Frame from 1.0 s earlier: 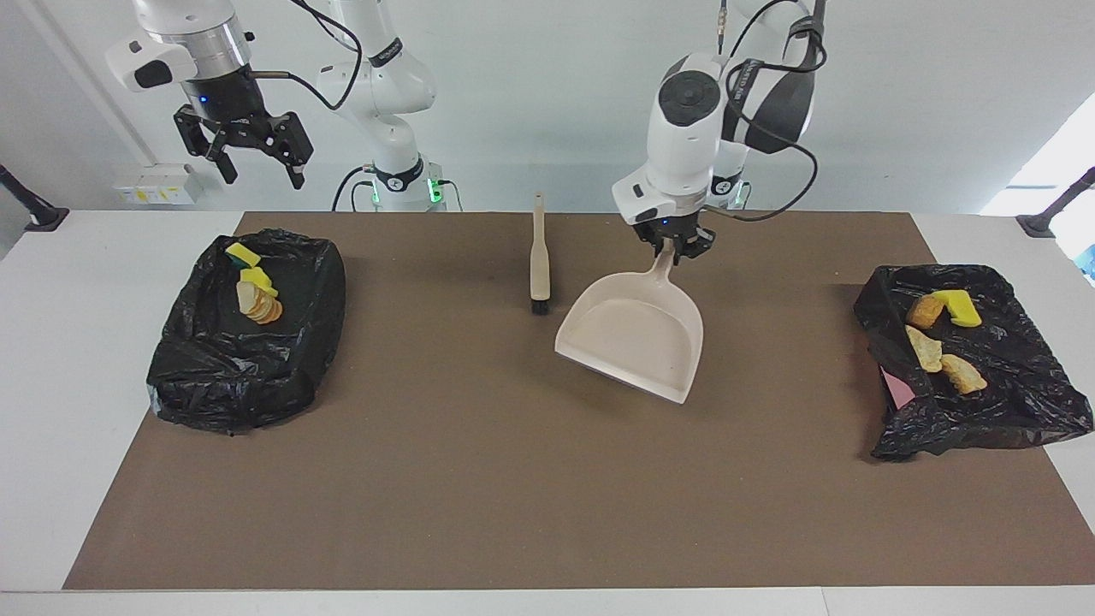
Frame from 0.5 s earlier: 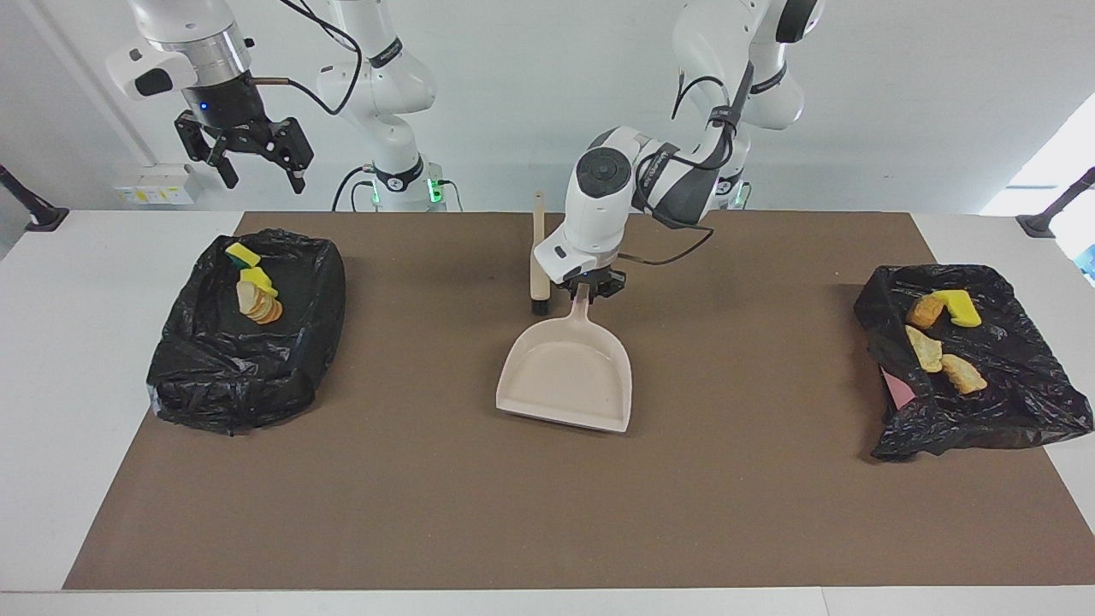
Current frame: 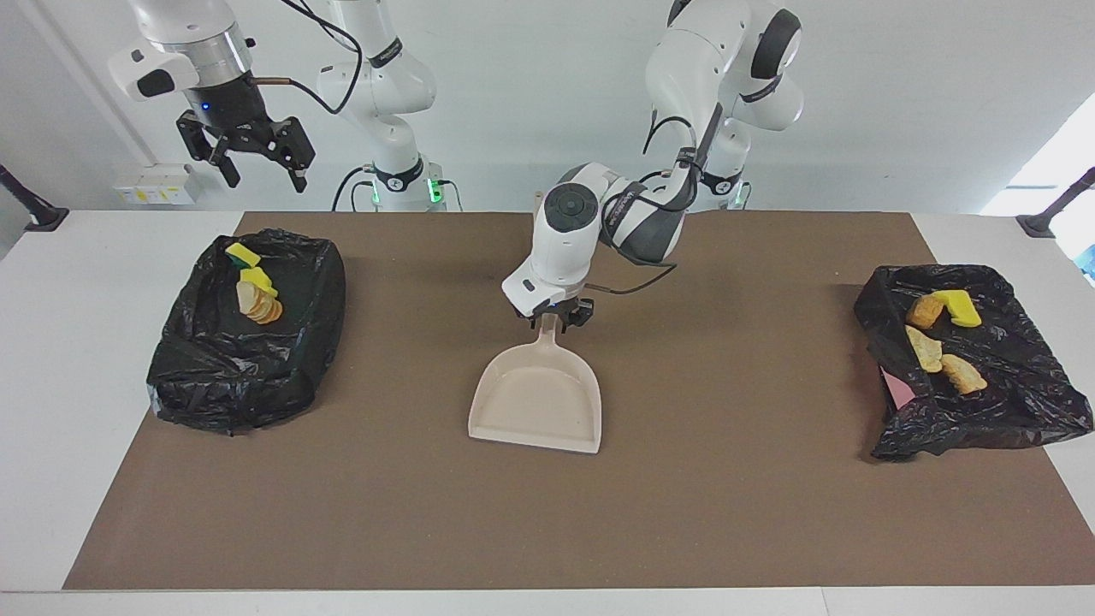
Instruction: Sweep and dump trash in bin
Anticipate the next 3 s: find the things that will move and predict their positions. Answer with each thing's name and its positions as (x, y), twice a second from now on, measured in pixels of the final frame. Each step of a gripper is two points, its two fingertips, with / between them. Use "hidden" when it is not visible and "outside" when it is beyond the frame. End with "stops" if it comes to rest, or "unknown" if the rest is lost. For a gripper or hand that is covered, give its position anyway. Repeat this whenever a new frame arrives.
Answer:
robot's left gripper: (535, 326)/(562, 330) (584, 350)/(633, 355) (681, 380)/(732, 382) (771, 367)/(827, 375) (834, 321)/(894, 325) (855, 260)/(915, 262) (850, 230)/(910, 232)

